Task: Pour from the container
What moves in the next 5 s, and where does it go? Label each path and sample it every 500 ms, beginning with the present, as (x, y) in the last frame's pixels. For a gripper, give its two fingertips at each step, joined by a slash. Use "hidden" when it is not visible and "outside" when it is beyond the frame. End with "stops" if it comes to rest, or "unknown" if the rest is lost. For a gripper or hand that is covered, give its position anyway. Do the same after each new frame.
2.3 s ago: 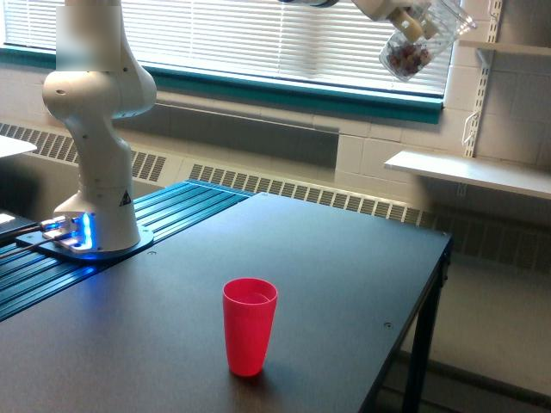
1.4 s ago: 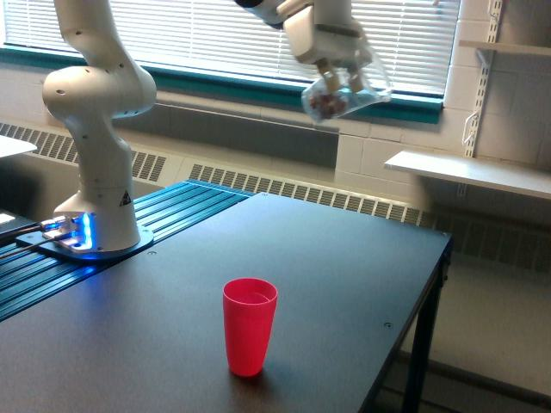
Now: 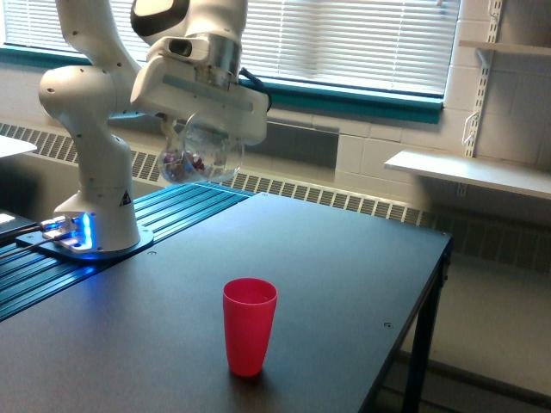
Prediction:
clear plastic container: (201, 152) (189, 175) (194, 205) (199, 219) (204, 230) (207, 238) (202, 238) (198, 238) (192, 240) (187, 242) (187, 242)
pile of wrapped candies: (182, 165) (166, 190) (171, 217) (177, 227) (182, 232) (186, 236) (185, 237) (182, 239) (177, 239) (173, 240) (173, 241)
striped wrapped candy: (196, 163) (181, 190) (186, 217) (190, 228) (195, 235) (198, 242) (197, 246) (196, 250) (194, 252) (192, 255) (195, 258)
striped wrapped candy: (176, 168) (163, 194) (166, 220) (171, 229) (176, 234) (179, 237) (176, 237) (172, 237) (167, 237) (162, 237) (161, 238)
gripper: (200, 155)/(205, 156) (187, 178)/(193, 179) (187, 209)/(192, 210) (217, 217)/(221, 219) (228, 224)/(232, 226) (203, 234)/(207, 236) (200, 234)/(205, 237) (198, 231)/(202, 234) (207, 234)/(210, 237) (190, 235)/(192, 238) (191, 235)/(193, 239)

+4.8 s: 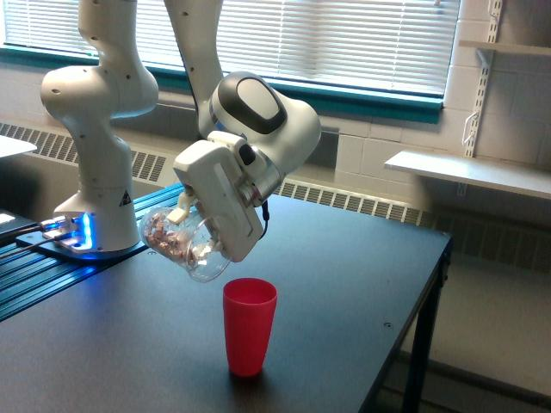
clear plastic container: (185, 242) (188, 243) (191, 244) (195, 242) (198, 239) (197, 235) (192, 233) (189, 235) (189, 239) (185, 236) (198, 241)
pile of wrapped candies: (173, 242) (175, 245) (178, 246) (184, 248) (194, 251) (188, 246) (190, 248) (180, 248) (179, 251) (175, 251) (210, 269)
striped wrapped candy: (193, 256) (202, 262) (226, 337) (242, 387) (245, 391) stops
striped wrapped candy: (161, 239) (161, 240) (162, 243) (170, 244) (183, 245) (182, 246) (184, 248) (182, 250) (183, 254) (183, 254) (234, 299)
gripper: (189, 236)/(191, 239) (198, 234)/(199, 239) (195, 240)/(196, 244) (206, 235)/(206, 240) (205, 236)/(204, 240) (208, 228)/(208, 233) (201, 228)/(200, 233) (199, 228)/(199, 233) (197, 234)/(197, 239) (192, 234)/(192, 238) (209, 228)/(208, 233)

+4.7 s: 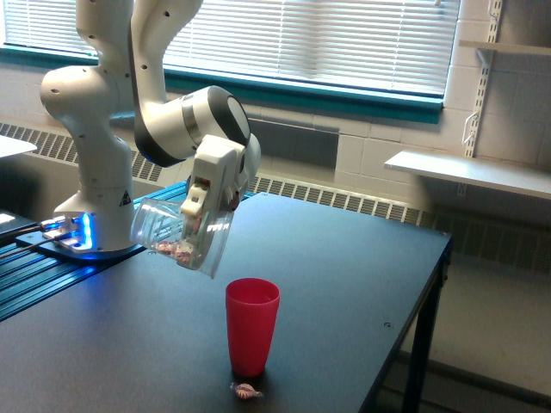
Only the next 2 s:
clear plastic container: (182, 234) (208, 246) (218, 239) (227, 232) (236, 225)
pile of wrapped candies: (174, 250) (233, 282) hidden hidden hidden
striped wrapped candy: (182, 253) (268, 330) (288, 352) (308, 375) (328, 398)
gripper: (191, 231)/(191, 235) (214, 238)/(213, 242) (226, 244)/(224, 249) (241, 228)/(241, 232) (244, 222)/(244, 226)

